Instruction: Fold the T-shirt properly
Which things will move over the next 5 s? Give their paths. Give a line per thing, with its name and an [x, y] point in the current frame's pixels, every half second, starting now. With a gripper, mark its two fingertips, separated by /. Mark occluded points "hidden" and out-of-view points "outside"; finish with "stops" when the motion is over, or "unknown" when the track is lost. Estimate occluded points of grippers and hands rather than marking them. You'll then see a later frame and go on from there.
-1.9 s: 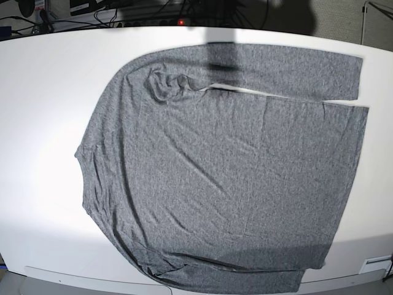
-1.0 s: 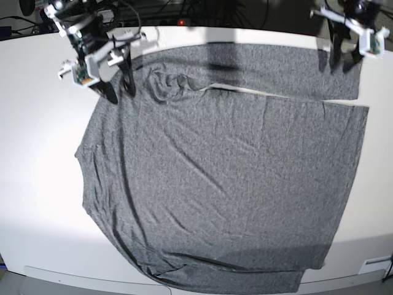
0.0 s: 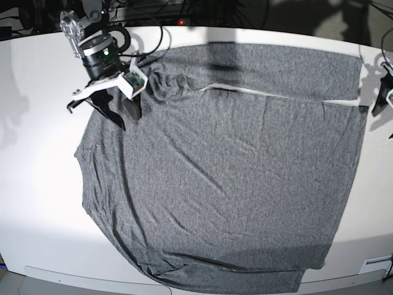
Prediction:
robot's left gripper: [388, 133]/[374, 113] [365, 123]/[358, 102] [361, 115]/[360, 95] [354, 106]/[354, 106] [352, 110]/[352, 109] [352, 110]/[352, 109] [352, 110]/[352, 109] [345, 109]/[345, 108] [345, 109]/[345, 108] [345, 109]/[345, 108] [352, 113]/[352, 112]
robot's right gripper: [142, 115]/[130, 126] [142, 116]/[130, 127] [143, 113]/[130, 124] [144, 113]/[131, 124] [161, 94]/[150, 106] [119, 57]/[111, 76] [119, 58]/[114, 76] [135, 41]/[133, 59] [146, 46]/[146, 53] [158, 45]/[158, 46] [156, 46]/[156, 46]

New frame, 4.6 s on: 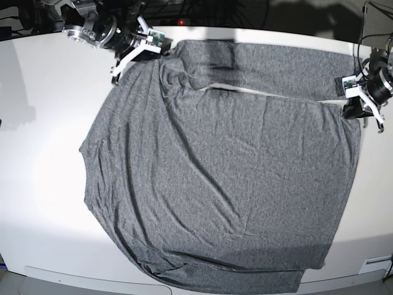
grey long-sleeved T-shirt: [223, 165] [223, 166] [223, 167] [225, 175] [225, 184] [223, 189] [222, 193] [221, 194] [221, 195] stops
robot's left gripper: [346, 109]/[345, 108] [354, 115]/[354, 114] [355, 121]/[354, 120] [358, 151]/[358, 151] [360, 161]/[360, 160] [368, 160]/[367, 159] [365, 167]/[365, 167] [347, 172]/[347, 172] [342, 184]/[342, 184] [340, 201]/[340, 201] [341, 201]/[341, 201]
robot's right gripper: [157, 45]/[157, 46] [154, 50]/[154, 51] [156, 77]/[156, 77] [173, 111]/[172, 112] [167, 152]/[166, 152] [131, 164]/[130, 165] [131, 176]/[130, 177] [133, 186]/[132, 187] [133, 188]/[132, 188] [130, 195]/[129, 195] [128, 202]/[128, 203]

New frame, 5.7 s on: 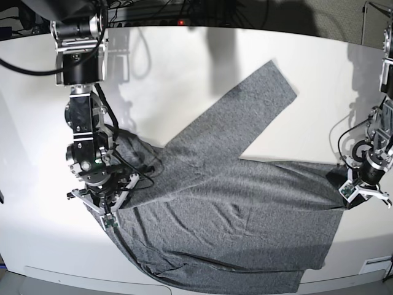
robot's left gripper: [348, 206]/[348, 206] [340, 200]/[339, 200] [337, 190]/[337, 190] [336, 192]/[336, 192] [338, 203]/[337, 202] [338, 213]/[338, 213] [347, 224]/[341, 218] [347, 201]/[338, 196] [322, 155]/[313, 147] [285, 86]/[277, 78] [273, 95]/[262, 84]
robot's right gripper: [123, 211]/[122, 211] [121, 212]/[120, 212] [121, 212]/[120, 212] [125, 217]/[111, 222] [126, 216]/[110, 222] [126, 214]/[109, 220] [126, 214]/[110, 220] [132, 207]/[117, 215] [117, 206]/[102, 213] stops

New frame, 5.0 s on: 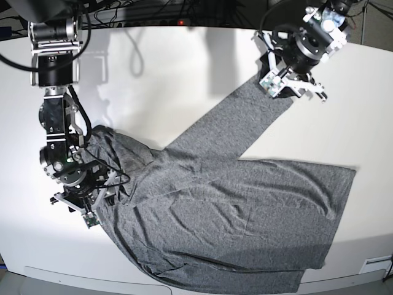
grey long-sleeved T-shirt: [220, 201] [220, 201] [220, 201] [220, 202] [220, 202] [220, 203] [220, 208] [219, 215] stops
robot's left gripper: [273, 95]/[262, 84] [273, 85]/[259, 70] [269, 86]/[256, 73] [269, 83]/[257, 70] [268, 77]/[267, 76] [268, 77]/[268, 77] [286, 137]/[285, 136] [304, 195]/[303, 194] [326, 220]/[326, 220] [311, 210]/[311, 210] [324, 221]/[324, 221]
robot's right gripper: [117, 207]/[101, 214] [116, 205]/[101, 212] [116, 204]/[101, 212] [116, 204]/[101, 211] [117, 200]/[102, 207] [120, 201]/[104, 207] [119, 200]/[104, 207] [120, 200]/[104, 207] [120, 199]/[104, 206] [119, 198]/[104, 205] [124, 198]/[108, 204]

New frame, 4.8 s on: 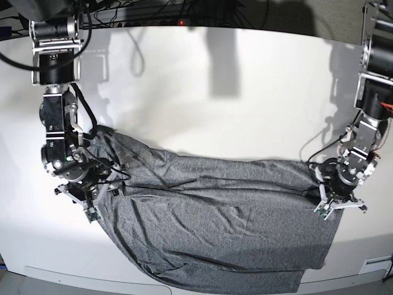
grey long-sleeved T-shirt: [218, 216] [218, 216] [218, 216] [218, 216] [218, 216] [218, 215] [218, 215] [218, 203] [219, 183] [220, 151] [217, 137]
robot's left gripper: [323, 209]/[322, 209] [313, 222]/[313, 222] [314, 229]/[313, 229] [319, 231]/[311, 226] [323, 201]/[314, 200] [313, 188]/[303, 186] [312, 171]/[303, 168] [314, 147]/[305, 143] [321, 121]/[312, 116] [321, 88]/[313, 83] [317, 72]/[307, 67]
robot's right gripper: [120, 198]/[105, 204] [138, 198]/[122, 204] [142, 200]/[126, 206] [142, 201]/[127, 207] [141, 191]/[126, 194] [145, 167]/[130, 170] [151, 157]/[136, 160] [152, 132]/[136, 137] [147, 87]/[132, 94] [132, 61]/[116, 68] [126, 42]/[110, 49]

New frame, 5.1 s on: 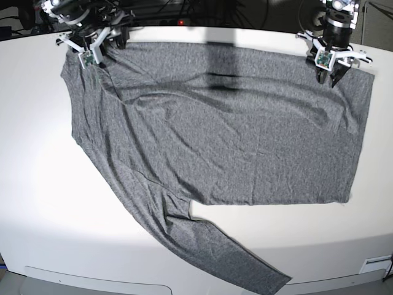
grey long-sleeved T-shirt: [216, 135] [215, 128] [215, 127] [226, 125] stops
robot's left gripper: [317, 71]/[307, 66] [314, 55]/[305, 50] [321, 58]/[312, 53] [329, 61]/[320, 56] [327, 64]/[318, 58] [335, 67]/[326, 61] [338, 72]/[329, 66] [355, 88]/[344, 85] [345, 154]/[342, 154] [362, 210]/[360, 209] [378, 204]/[378, 204]
robot's right gripper: [121, 40]/[105, 47] [111, 41]/[95, 48] [115, 52]/[98, 58] [115, 69]/[98, 76] [117, 74]/[100, 81] [117, 74]/[100, 81] [117, 75]/[100, 81] [117, 84]/[100, 90] [123, 154]/[104, 157] [125, 173]/[105, 176] [126, 172]/[106, 174]

